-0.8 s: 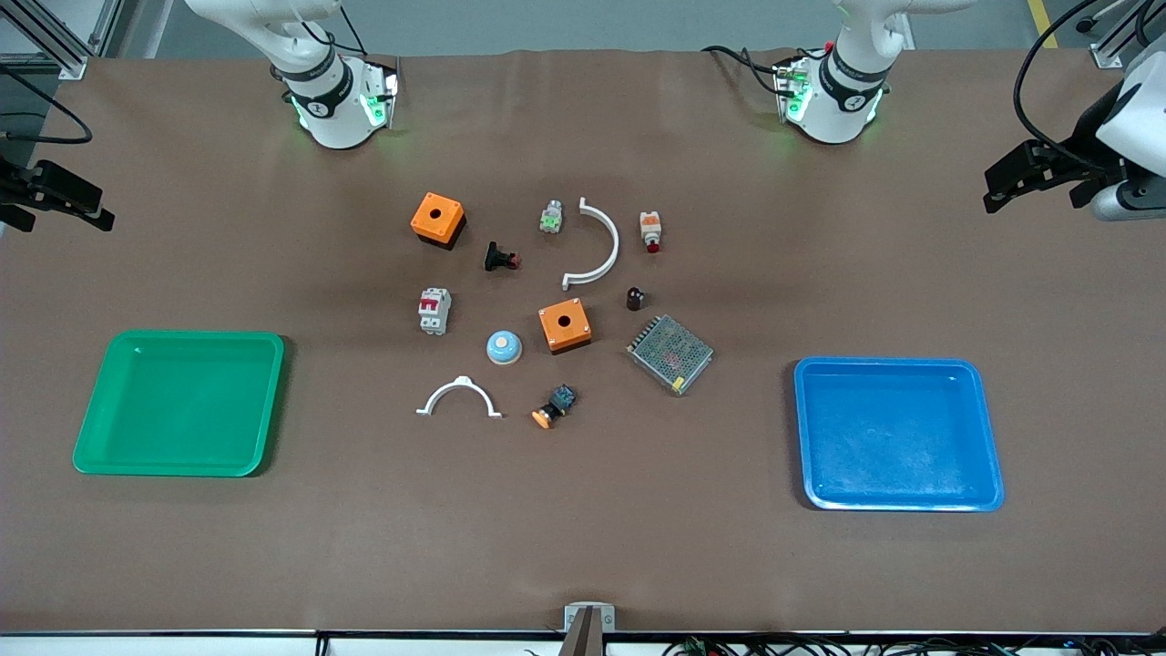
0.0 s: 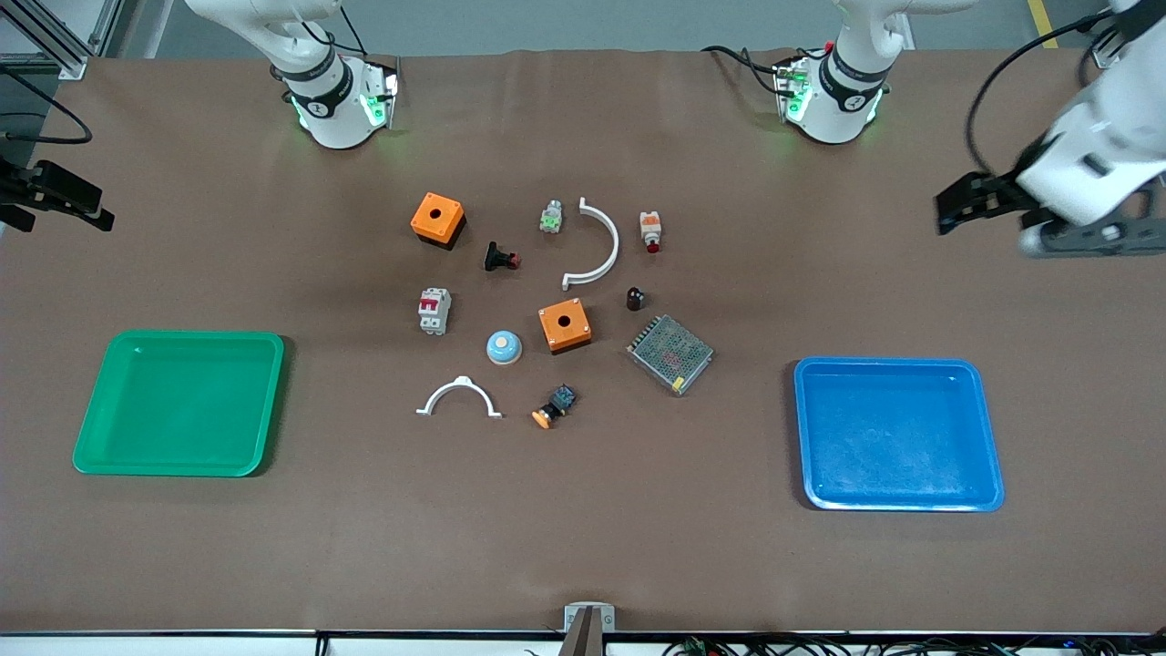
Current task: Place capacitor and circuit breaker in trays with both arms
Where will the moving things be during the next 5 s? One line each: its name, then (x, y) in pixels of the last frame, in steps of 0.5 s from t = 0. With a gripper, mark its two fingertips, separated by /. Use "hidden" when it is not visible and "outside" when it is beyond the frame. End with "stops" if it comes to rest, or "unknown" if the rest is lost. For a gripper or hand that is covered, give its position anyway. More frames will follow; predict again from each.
small black capacitor: (636, 299) (636, 299) hidden hidden hidden hidden (623, 317) (705, 355) (824, 402) (866, 424) (876, 426)
white and red circuit breaker: (434, 310) (434, 310) (434, 310) (434, 310) (434, 310) (434, 310) (434, 310) (434, 310) (434, 310) (351, 351) (242, 389)
robot's left gripper: (939, 230)/(1016, 228) (721, 290)/(781, 277) (622, 313)/(668, 292) (609, 298)/(641, 277) (618, 301)/(644, 284) (626, 304)/(643, 293) (628, 315)/(642, 305) (704, 357)/(720, 347) (831, 412)/(849, 404) (870, 429)/(889, 421) (882, 448)/(932, 434)
robot's right gripper: (36, 225)/(109, 224) (22, 225)/(96, 225) (64, 281)/(133, 278) (145, 303)/(208, 306) (325, 301)/(378, 306) (398, 290)/(446, 294) (416, 300)/(462, 303) (420, 305)/(461, 308) (431, 308)/(450, 310) (357, 341)/(377, 345) (233, 385)/(253, 388)

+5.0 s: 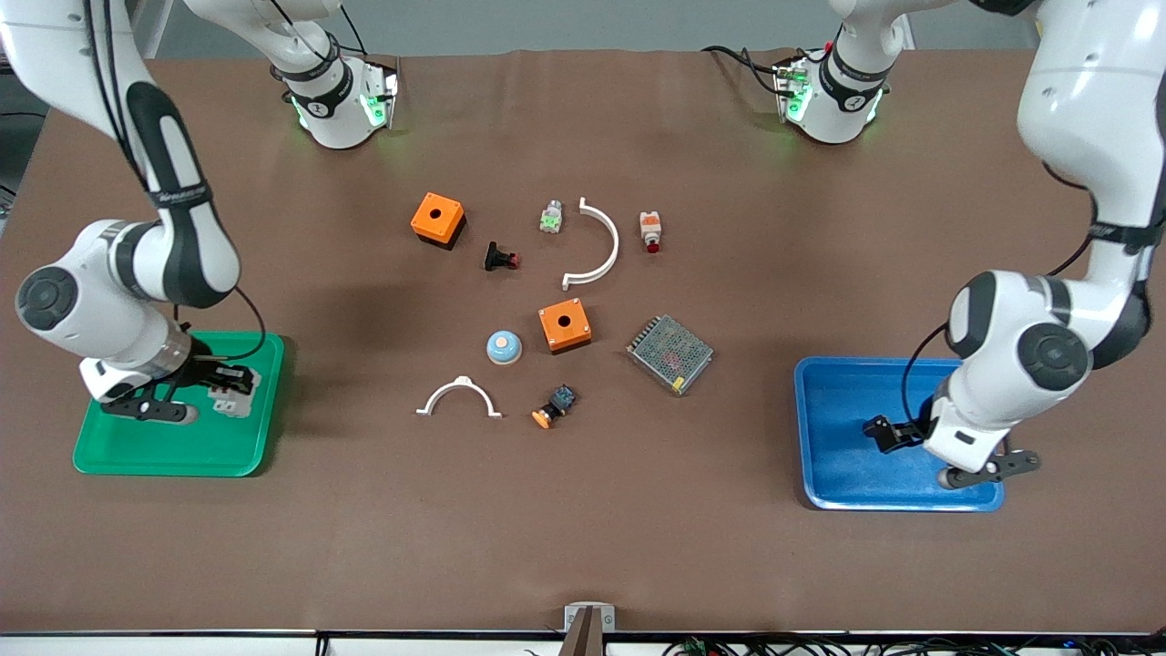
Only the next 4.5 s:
white and red circuit breaker: (233, 392) (207, 399) (181, 406) (173, 408) (196, 407) (210, 406) stops
robot's left gripper: (888, 449)/(939, 435) (951, 419)/(1021, 409) (1010, 317)/(1088, 313) (1039, 213)/(1126, 210) (1026, 219)/(1109, 217) (1030, 224)/(1113, 222) (1023, 224)/(1105, 223) (994, 231)/(1075, 231) (977, 222)/(1056, 223) (976, 224)/(1056, 224)
robot's right gripper: (227, 387)/(248, 390) (171, 401)/(191, 401) (166, 407)/(186, 407) (154, 405)/(189, 406) (177, 409)/(226, 411) (173, 374)/(228, 376) (107, 321)/(170, 323) (84, 304)/(150, 306) (75, 306)/(142, 308) (45, 288)/(114, 292)

